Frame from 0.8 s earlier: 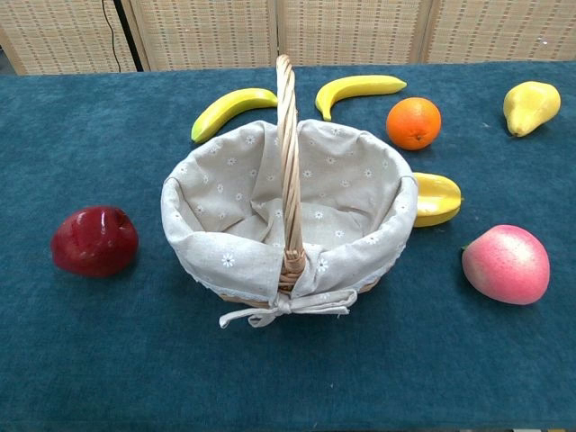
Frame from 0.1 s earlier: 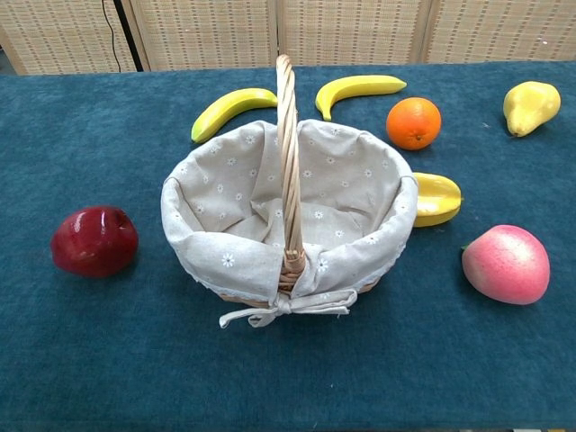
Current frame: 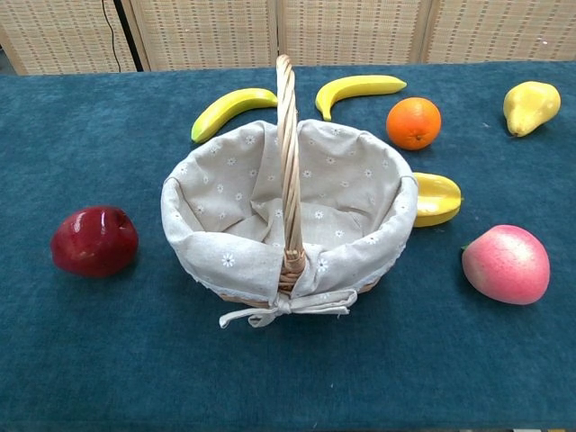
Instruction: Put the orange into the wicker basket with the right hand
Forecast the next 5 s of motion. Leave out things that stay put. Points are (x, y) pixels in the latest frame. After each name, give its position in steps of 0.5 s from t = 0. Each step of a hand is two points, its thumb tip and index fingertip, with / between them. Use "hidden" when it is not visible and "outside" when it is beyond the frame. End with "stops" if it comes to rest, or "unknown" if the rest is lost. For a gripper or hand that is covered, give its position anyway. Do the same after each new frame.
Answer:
orange: (413, 123) (413, 123) (413, 123) (416, 125) (428, 127) (442, 89) (506, 52) (527, 74) (500, 119) (435, 137) (354, 178)
right robot hand: outside (571, 178)/(515, 65) (481, 163)/(431, 71) (409, 153)/(371, 88) (412, 156)/(397, 129) (423, 122)/(407, 91) (478, 98)/(455, 58) (497, 129)/(467, 82) (472, 180)/(434, 128) (409, 201)/(369, 146) (374, 212)/(304, 127)

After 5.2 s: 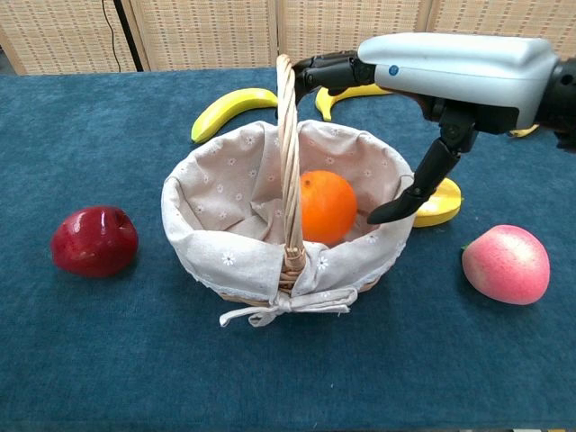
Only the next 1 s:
orange: (320, 207) (316, 243) (311, 231)
right robot hand: (370, 220)/(280, 115) (492, 149)/(420, 58) outside

